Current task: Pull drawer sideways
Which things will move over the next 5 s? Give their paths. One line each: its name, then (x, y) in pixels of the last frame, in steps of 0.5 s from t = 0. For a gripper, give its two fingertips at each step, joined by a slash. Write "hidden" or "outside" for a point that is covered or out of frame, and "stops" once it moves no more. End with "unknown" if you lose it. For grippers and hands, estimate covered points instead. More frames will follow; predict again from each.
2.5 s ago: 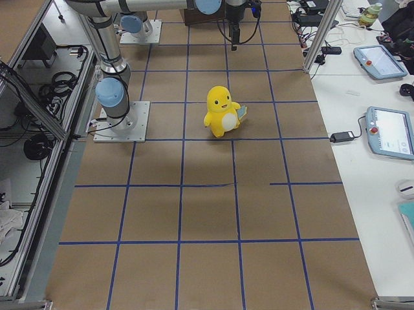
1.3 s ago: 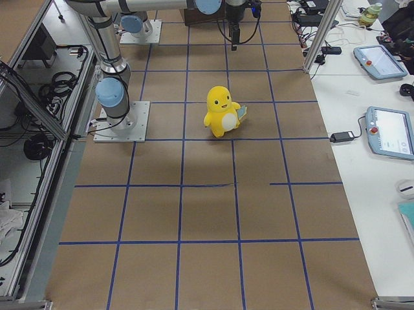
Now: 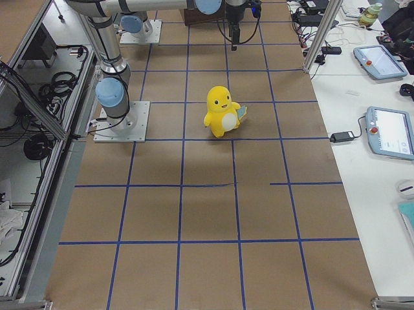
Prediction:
robot's left gripper: outside outside outside outside/(221, 7) outside/(221, 11) outside/(221, 9) outside/(221, 5) outside/(221, 3) outside/(220, 2) outside/(217, 3) outside/(216, 2)

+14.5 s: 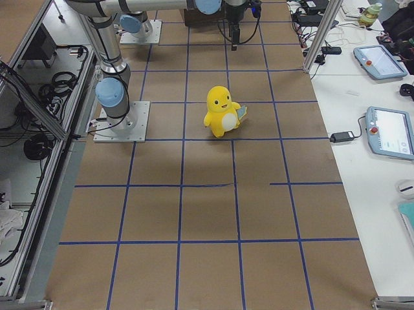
robot's left gripper: outside/(214, 1) outside/(214, 2) (214, 0)/(214, 3) (213, 1)/(214, 3) (214, 1)/(214, 4) (214, 2)/(215, 4) (215, 3)/(216, 5) stops

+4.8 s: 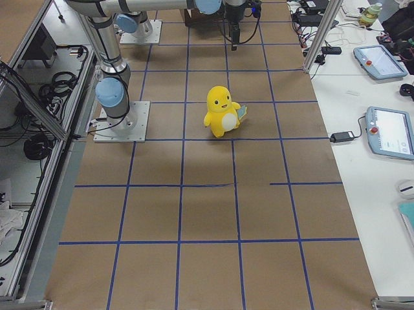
robot's left gripper: (217, 5)/(218, 8) (217, 4)/(217, 7) (218, 5)/(218, 8) (218, 6)/(219, 9) (218, 6)/(219, 9) (218, 6)/(219, 10) outside/(222, 12) outside/(227, 7) outside outside outside

